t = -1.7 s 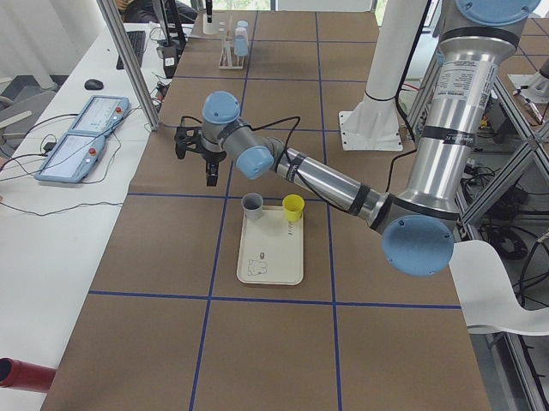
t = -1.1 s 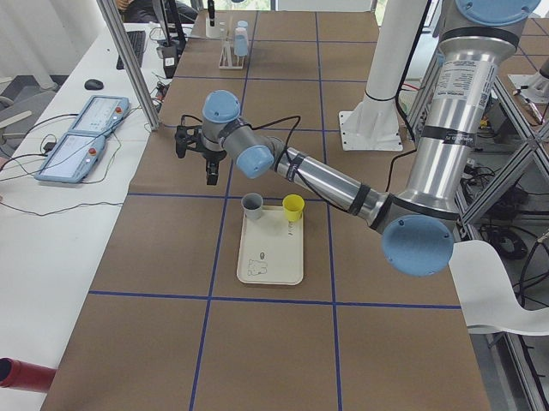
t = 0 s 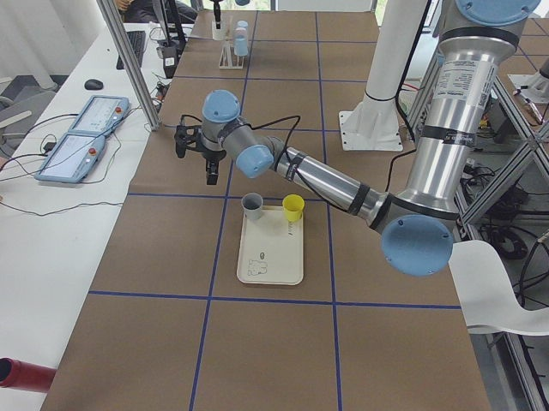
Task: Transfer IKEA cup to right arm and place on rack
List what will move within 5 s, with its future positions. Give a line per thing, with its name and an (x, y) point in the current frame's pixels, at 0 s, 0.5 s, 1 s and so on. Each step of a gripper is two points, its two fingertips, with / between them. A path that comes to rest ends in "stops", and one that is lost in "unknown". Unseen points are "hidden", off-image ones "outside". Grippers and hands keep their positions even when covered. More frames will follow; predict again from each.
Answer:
white cup: (219, 31) (219, 35) (220, 39) (220, 43) stops
grey cup: (252, 206) (252, 206) (252, 206) (252, 206) (252, 206) (252, 206) (252, 206) (252, 206) (251, 204) (248, 201) (247, 187)
robot's left gripper: (210, 182)/(210, 157) (210, 181)/(211, 156) (214, 175)/(214, 150) (216, 175)/(216, 150) (227, 189)/(226, 167) (242, 208)/(240, 187) (252, 215)/(251, 198) (257, 217)/(256, 202) (258, 220)/(257, 208) (257, 214)/(257, 213) (246, 198)/(246, 197)
robot's right gripper: (220, 31)/(220, 27) (223, 34)/(222, 30) (224, 38)/(223, 34) (224, 39)/(223, 34) (223, 37)/(221, 31) (218, 28)/(217, 23) (221, 22)/(219, 17) (229, 19)/(227, 14) (231, 19)/(229, 14) (232, 21)/(230, 16) (234, 27)/(233, 22)

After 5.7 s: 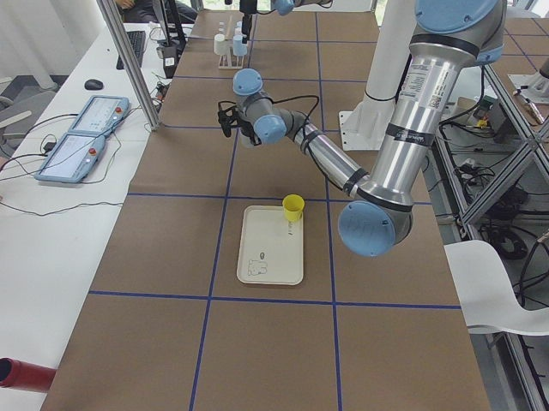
grey cup: (250, 134) hidden hidden hidden hidden (279, 51) (281, 46) (285, 40) (288, 38) (291, 36) (293, 36)
robot's left gripper: (253, 144)/(253, 143) (260, 114)/(260, 113) (264, 89)/(264, 88) (267, 71)/(267, 70) (277, 57)/(277, 57) (285, 59)/(284, 58) (287, 54)/(287, 53) (293, 48)/(292, 47) (297, 46)/(297, 45) (300, 45)/(300, 44) (302, 43)/(301, 43)
robot's right gripper: (246, 45)/(248, 42) (254, 50)/(258, 54) (263, 42)/(267, 52) (273, 35)/(276, 50) (277, 29)/(280, 46) (283, 26)/(285, 46) (291, 26)/(293, 48) stops

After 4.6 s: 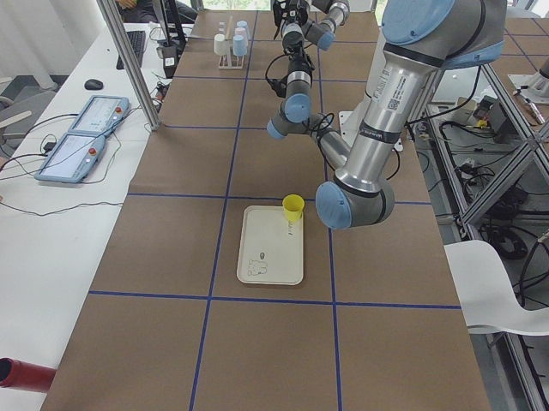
grey cup: (292, 36) (293, 36) (286, 35) (278, 34) (271, 34) (251, 33) (231, 30) (223, 23) (214, 15) (211, 13) (215, 18)
robot's left gripper: (301, 44)/(300, 44) (302, 43)/(302, 43) (303, 44)/(302, 43) (306, 50)/(293, 39) (285, 84)/(272, 63) (258, 126)/(251, 101) (252, 167)/(246, 143) (241, 199)/(239, 174) (244, 211)/(244, 189) (250, 204)/(249, 183) (251, 201)/(249, 179)
robot's right gripper: (292, 24)/(294, 48) (293, 25)/(295, 47) (293, 27)/(295, 46) (293, 27)/(294, 45) (274, 25)/(275, 41) (247, 31)/(248, 42) (230, 25)/(231, 29) (217, 18)/(218, 16) (205, 9)/(207, 6) (213, 14)/(213, 10) (217, 21)/(217, 16)

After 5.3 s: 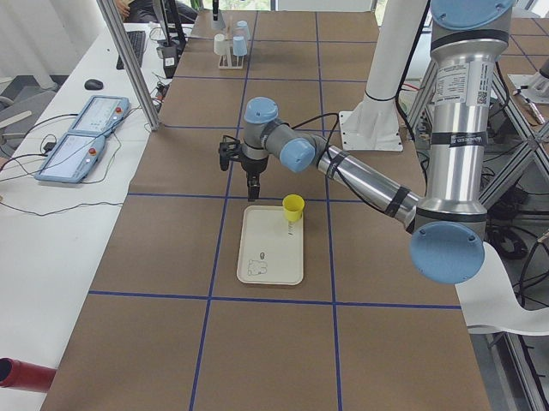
grey cup: (217, 21) (218, 26) (220, 31) (221, 35) stops
yellow cup: (293, 208) (293, 208) (293, 208) (293, 208) (293, 208) (293, 208) (293, 208) (293, 208) (293, 208) (290, 198) (283, 173)
robot's left gripper: (251, 200)/(250, 179) (252, 200)/(251, 179) (261, 196)/(259, 175) (265, 195)/(263, 175) (269, 204)/(267, 183) (279, 212)/(277, 192) (290, 217)/(289, 199) (294, 221)/(293, 205) (296, 221)/(295, 210) (296, 217)/(296, 215) (298, 205)/(297, 204)
robot's right gripper: (217, 23)/(217, 18) (220, 28)/(220, 23) (221, 32)/(221, 27) (222, 34)/(221, 26) (221, 34)/(221, 26) (220, 33)/(220, 26) (219, 30)/(218, 24) (222, 25)/(222, 20) (226, 21)/(227, 18) (234, 24)/(236, 21) (235, 27)/(237, 24)

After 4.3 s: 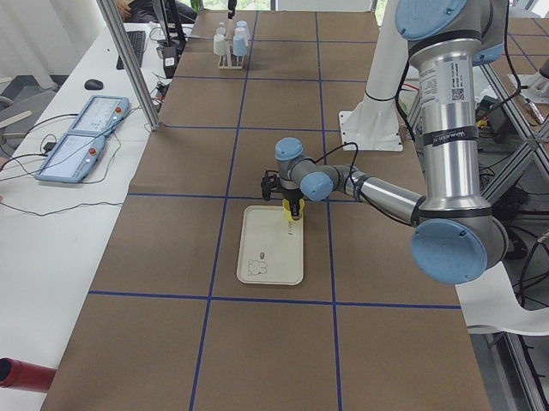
yellow cup: (293, 208) (286, 183) (278, 158) (271, 133) (276, 104) (283, 75) (290, 53) (298, 40) (299, 38) stops
robot's left gripper: (296, 220)/(296, 213) (298, 211)/(298, 211) (290, 188)/(290, 187) (274, 140)/(274, 140) (276, 100)/(275, 99) (279, 81)/(279, 80) (298, 59)/(297, 58) (305, 49)/(304, 48) (306, 45)/(306, 45) stops
robot's right gripper: (232, 22)/(234, 19) (235, 26)/(237, 23) (236, 29)/(238, 26) (245, 42)/(249, 40) (260, 41)/(265, 48) (274, 31)/(277, 47) (282, 28)/(284, 47) (292, 26)/(293, 47) (299, 25)/(301, 48) stops

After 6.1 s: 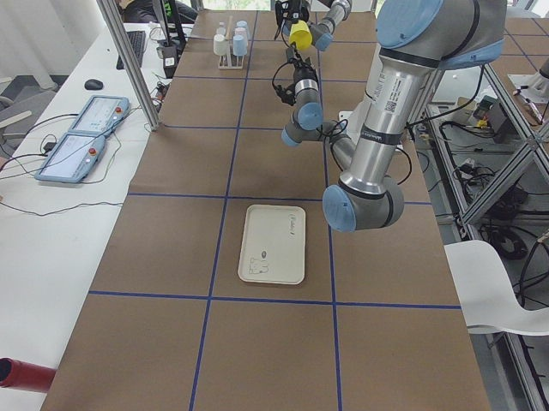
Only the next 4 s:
yellow cup: (300, 35) (274, 27) (248, 19) (222, 11) (216, 9) (211, 8) (214, 11) (218, 15) (221, 18)
robot's left gripper: (307, 58)/(294, 44) (281, 92)/(271, 73) (259, 130)/(254, 108) (240, 154)/(238, 130) (215, 182)/(216, 157) (193, 209)/(199, 185) (194, 229)/(203, 206) (197, 234)/(205, 210) (197, 236)/(205, 212)
robot's right gripper: (296, 26)/(297, 43) (270, 34)/(269, 46) (237, 23)/(236, 26) (222, 10)/(221, 7) (205, 5)/(206, 0) (206, 6)/(207, 1) (213, 13)/(213, 8) (216, 15)/(217, 11) (219, 20)/(220, 15)

